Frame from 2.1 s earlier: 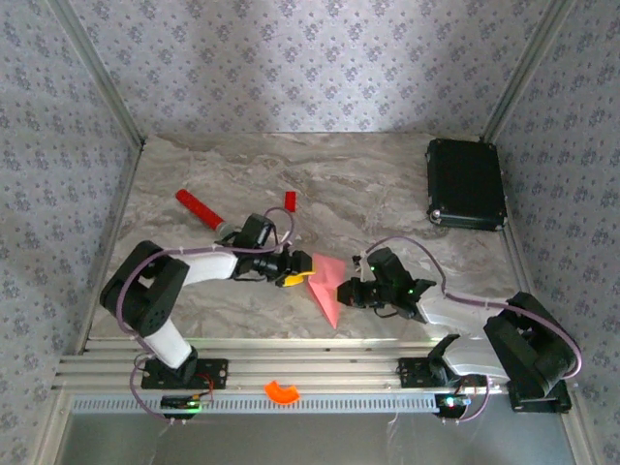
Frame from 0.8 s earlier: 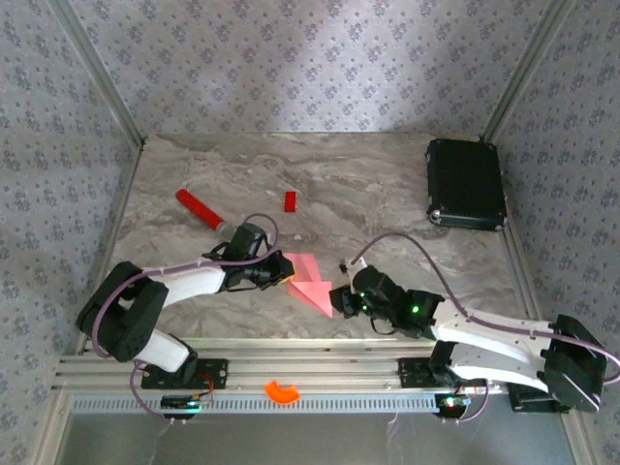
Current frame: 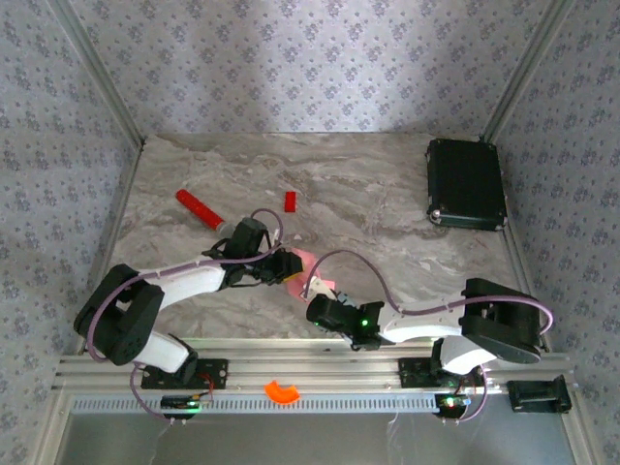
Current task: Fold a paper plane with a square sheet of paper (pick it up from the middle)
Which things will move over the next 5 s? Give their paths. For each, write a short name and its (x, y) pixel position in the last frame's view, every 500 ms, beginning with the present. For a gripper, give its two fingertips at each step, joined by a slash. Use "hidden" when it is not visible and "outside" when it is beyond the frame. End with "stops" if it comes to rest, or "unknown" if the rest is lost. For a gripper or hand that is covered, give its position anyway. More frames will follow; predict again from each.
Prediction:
pink folded paper: (306, 280) (304, 281) (302, 282) (301, 282) (301, 282) (301, 283) (299, 280) (294, 280) stops
robot's left gripper: (300, 272)/(305, 269) (301, 271)/(305, 269) (302, 271)/(304, 269) (302, 271)/(304, 269) (302, 271)/(304, 269) (301, 271)/(304, 269) (276, 262)/(291, 252) (264, 271)/(279, 260) (263, 271)/(278, 260) (263, 271)/(278, 260) (271, 268)/(278, 262)
robot's right gripper: (316, 304)/(323, 297) (318, 305)/(324, 299) (320, 303)/(322, 302) (320, 305)/(324, 301) (318, 303)/(322, 301) (319, 302)/(319, 302) (317, 299)/(317, 299) (306, 300)/(306, 300) stops

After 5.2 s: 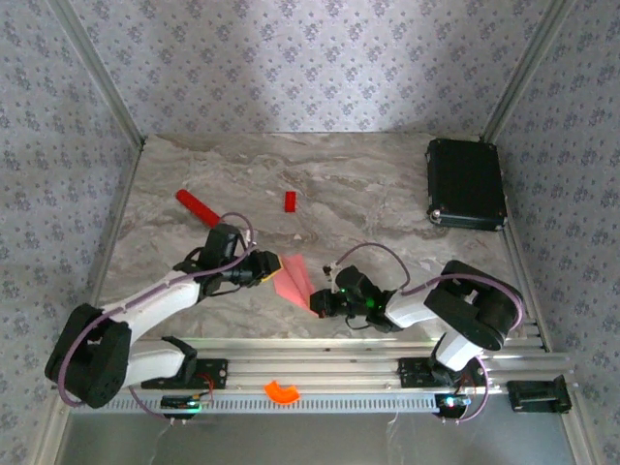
robot's left gripper: (276, 270)/(282, 266) (295, 275)/(299, 273) (288, 278)/(304, 269) (277, 270)/(293, 258) (287, 269)/(290, 266) (290, 268)/(290, 268) (290, 269)/(291, 268) (290, 270)/(292, 269) (268, 263)/(283, 252) (274, 271)/(282, 266) (289, 271)/(291, 270)

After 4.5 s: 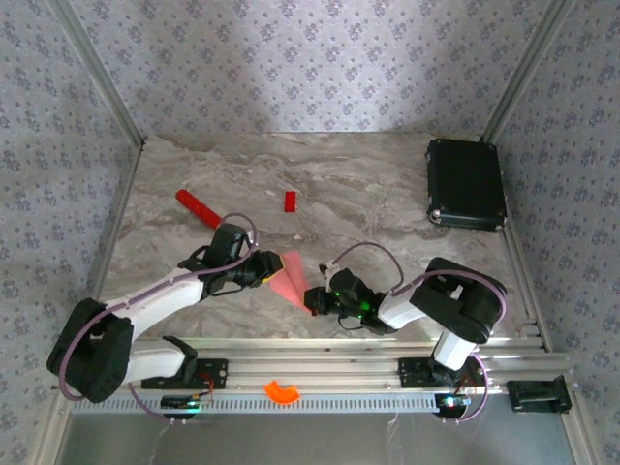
robot's left gripper: (275, 272)/(282, 266) (291, 269)/(292, 268) (295, 269)/(295, 269) (297, 266)/(297, 266) (295, 269)/(295, 269) (294, 272)/(294, 272) stops
robot's right gripper: (303, 297)/(304, 297) (301, 295)/(302, 295) (302, 295)/(302, 295) (301, 296)/(301, 296) (301, 296)/(301, 296) (301, 296)/(301, 296) (300, 296)/(301, 296) (300, 297)/(303, 298) (305, 306)/(305, 306) (307, 309)/(309, 310) (301, 282)/(302, 282)

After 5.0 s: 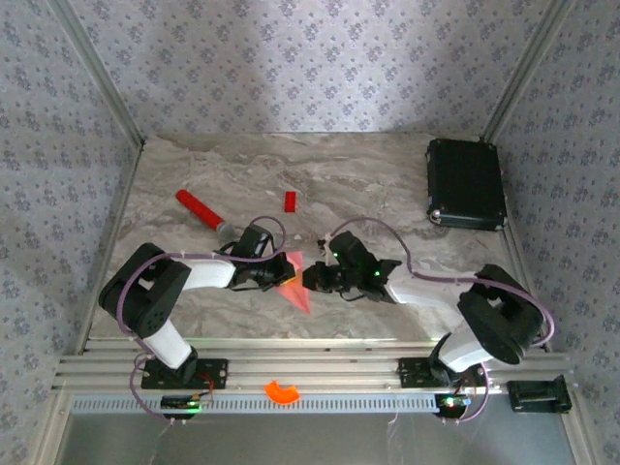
robot's right gripper: (302, 282)/(303, 282) (294, 296)/(294, 296) (300, 311)/(300, 311) (295, 299)/(295, 299) (306, 310)/(307, 310) (320, 319)/(320, 319) (306, 305)/(307, 305) (318, 313)/(318, 313) (306, 298)/(306, 298) (313, 299)/(313, 299) (311, 293)/(312, 293)

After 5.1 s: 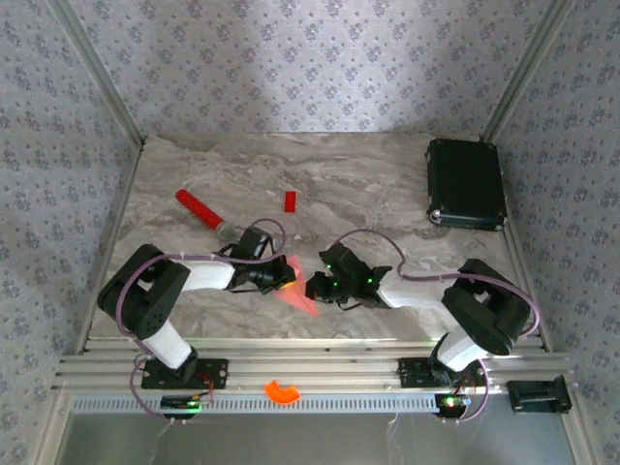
robot's left gripper: (294, 279)/(294, 279) (294, 279)/(294, 279) (298, 281)/(298, 281) (279, 272)/(279, 272) (266, 262)/(266, 262) (289, 279)/(289, 279) (274, 275)/(274, 275) (287, 277)/(287, 277) (291, 283)/(291, 283) stops
robot's right gripper: (307, 292)/(307, 292) (302, 295)/(302, 295) (300, 304)/(300, 304) (300, 304)/(300, 304) (304, 306)/(304, 306) stops

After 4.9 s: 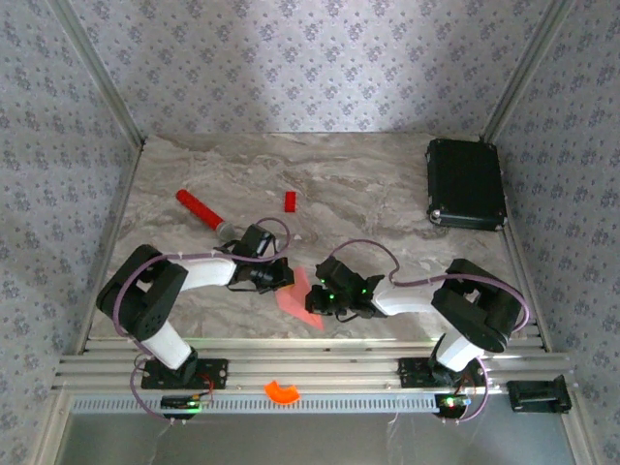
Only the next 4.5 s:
robot's right gripper: (308, 305)/(309, 305) (310, 304)/(311, 304) (317, 304)/(317, 304) (315, 302)/(315, 302) (319, 309)/(320, 309) (331, 317)/(333, 317) (328, 322)/(339, 325) (324, 315)/(333, 319) (317, 303)/(325, 307) (318, 305)/(321, 307)

